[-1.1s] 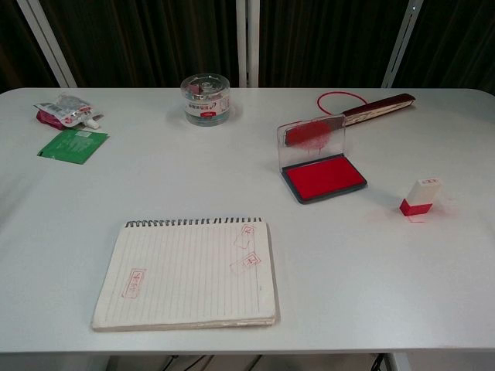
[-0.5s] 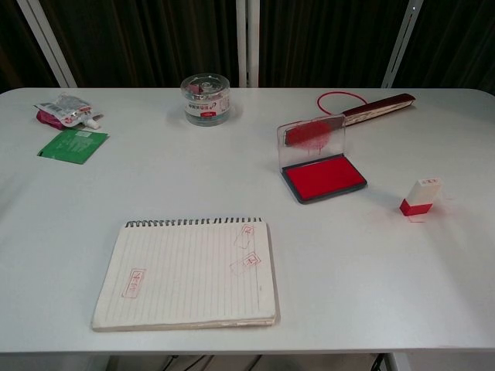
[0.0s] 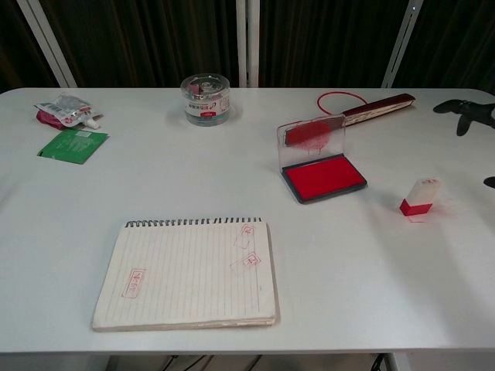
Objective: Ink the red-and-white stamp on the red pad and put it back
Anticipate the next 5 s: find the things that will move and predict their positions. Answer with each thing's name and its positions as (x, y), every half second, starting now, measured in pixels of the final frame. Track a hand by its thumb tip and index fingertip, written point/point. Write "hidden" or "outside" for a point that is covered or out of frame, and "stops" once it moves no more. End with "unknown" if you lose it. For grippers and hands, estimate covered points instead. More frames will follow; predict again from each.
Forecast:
red-and-white stamp: (420, 197) (420, 197) (420, 196) (419, 195) (419, 193) (418, 192) (402, 174) (373, 161) (342, 160) (341, 164) (340, 164)
grey five-fingered robot hand: (485, 182)/(460, 134) (438, 195)/(412, 161) (427, 199)/(406, 177) (422, 196)/(410, 183) (422, 194)/(412, 185) (420, 194)/(411, 184) (403, 175)/(395, 164) (373, 161)/(365, 151) (341, 160)/(333, 151) (339, 165)/(331, 155) (338, 165)/(330, 155)

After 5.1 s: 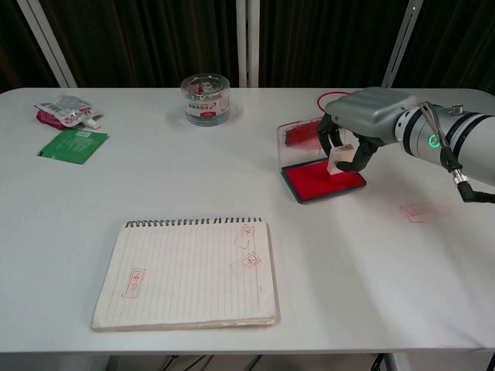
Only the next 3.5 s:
red-and-white stamp: (340, 164) (380, 160) (423, 191) (422, 197) stops
grey five-fingered robot hand: (338, 165)/(329, 155) (379, 161)/(370, 151) (424, 192)/(416, 181) (424, 197)/(415, 187) (423, 197)/(413, 189) (421, 196)/(408, 187) (425, 197)/(407, 178) outside

